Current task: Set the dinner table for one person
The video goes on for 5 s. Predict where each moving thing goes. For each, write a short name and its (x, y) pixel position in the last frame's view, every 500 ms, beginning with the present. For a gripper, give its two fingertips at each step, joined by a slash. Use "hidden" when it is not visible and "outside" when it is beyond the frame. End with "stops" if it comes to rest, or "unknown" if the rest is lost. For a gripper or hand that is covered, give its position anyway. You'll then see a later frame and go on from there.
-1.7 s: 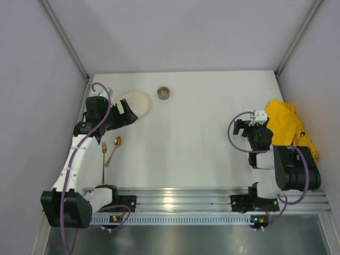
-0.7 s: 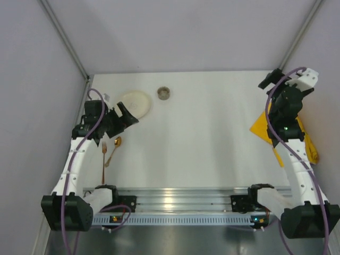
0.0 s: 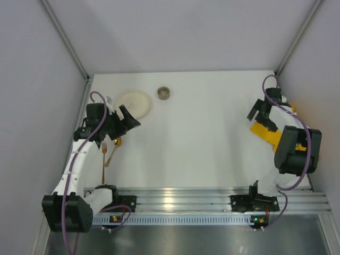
yellow Pikachu placemat: (285, 135) (285, 135) (285, 135) (273, 136) (243, 137) (219, 133) (216, 134) (207, 140) (201, 147) stops
robot's left gripper: (126, 132)/(139, 123) (125, 132)/(139, 124) (126, 132)/(139, 124) (124, 131)/(138, 123) (123, 126)/(137, 118) (134, 128)/(148, 123) (139, 128)/(155, 125) (132, 126)/(149, 122) (127, 126)/(144, 120) (114, 125)/(130, 116) (120, 122)/(134, 113)
robot's right gripper: (252, 121)/(269, 130) (254, 125)/(258, 127) (249, 126)/(262, 132) (255, 129)/(255, 129) (195, 93)/(205, 101) (200, 111)/(214, 120) (189, 131)/(206, 134) (175, 147)/(191, 142) (169, 157)/(185, 149) (178, 140)/(195, 131) (199, 123)/(219, 120)

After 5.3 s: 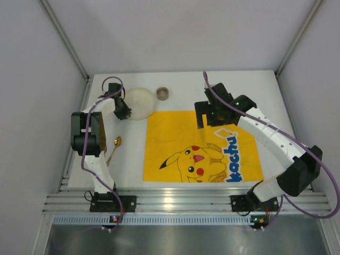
cream round plate: (139, 104) (143, 102) (177, 114) (193, 141) stops
small grey-brown cup: (163, 94) (170, 88) (171, 88) (171, 88) (171, 88) (171, 88) (174, 87) (193, 83) (235, 113) (235, 121) (235, 121)
robot's left gripper: (127, 118)/(129, 116) (126, 109)/(126, 109) (158, 115)/(158, 115) (168, 134)/(184, 133) (146, 126)/(164, 122) (125, 141)/(144, 134) (123, 142)/(142, 135) (128, 139)/(147, 133) (114, 144)/(132, 137) (109, 141)/(126, 135) (107, 148)/(123, 144)
robot's right gripper: (199, 125)/(219, 122) (199, 110)/(219, 109) (205, 93)/(224, 95) (191, 79)/(206, 84) (168, 86)/(180, 92) (173, 86)/(182, 91) (178, 88)/(178, 88) (201, 78)/(201, 78) (243, 112)/(243, 113) (235, 119)/(247, 125) (239, 109)/(253, 117)

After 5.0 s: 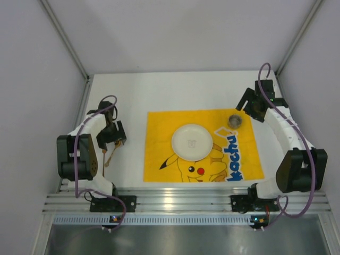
gold spoon: (114, 150) (119, 151) (121, 148) (171, 105) (186, 106) (211, 124) (221, 149) stops
robot's left gripper: (107, 149)/(122, 144) (117, 150)/(121, 149) (121, 146)/(121, 146) (169, 100)/(169, 100) (182, 101)/(182, 101) (145, 123)/(159, 118) (110, 143)/(122, 136) (103, 144)/(115, 137) (97, 149)/(110, 143) (104, 157)/(111, 154) (107, 157)/(107, 157)
robot's right gripper: (239, 109)/(254, 117) (241, 112)/(255, 119) (234, 107)/(251, 115) (179, 109)/(188, 112) (179, 115)/(180, 115) (214, 124)/(214, 124) (222, 157)/(222, 157) (219, 157)/(233, 162) (221, 145)/(235, 149) (220, 146)/(233, 150) (221, 143)/(233, 148)

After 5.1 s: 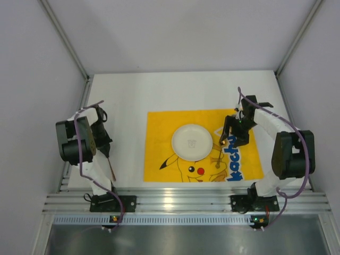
copper fork: (109, 160) (137, 125) (168, 137) (160, 144) (156, 143) stops
robot's left gripper: (108, 156)/(108, 156) (135, 120)/(135, 120) (169, 131)/(169, 131) (160, 137)/(160, 137) (147, 137)/(164, 139) (152, 115)/(170, 116) (116, 131)/(134, 130) (118, 126)/(134, 126) (113, 123)/(129, 121) (112, 125)/(128, 123) (112, 125)/(128, 123)
robot's right gripper: (221, 141)/(233, 146) (221, 133)/(234, 137) (224, 135)/(237, 140) (226, 138)/(240, 143) (228, 141)/(242, 146) (229, 130)/(246, 136) (240, 118)/(256, 123) (233, 123)/(250, 124) (229, 126)/(246, 123) (228, 125)/(245, 121) (227, 129)/(244, 126)

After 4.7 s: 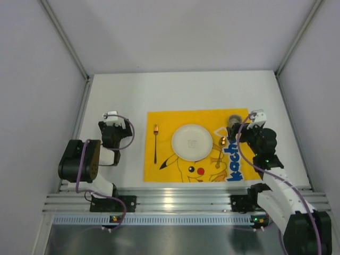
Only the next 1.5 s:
robot's right gripper: (228, 127)/(246, 124) (232, 123)/(250, 120) (233, 120)/(250, 117) (233, 120)/(250, 117)

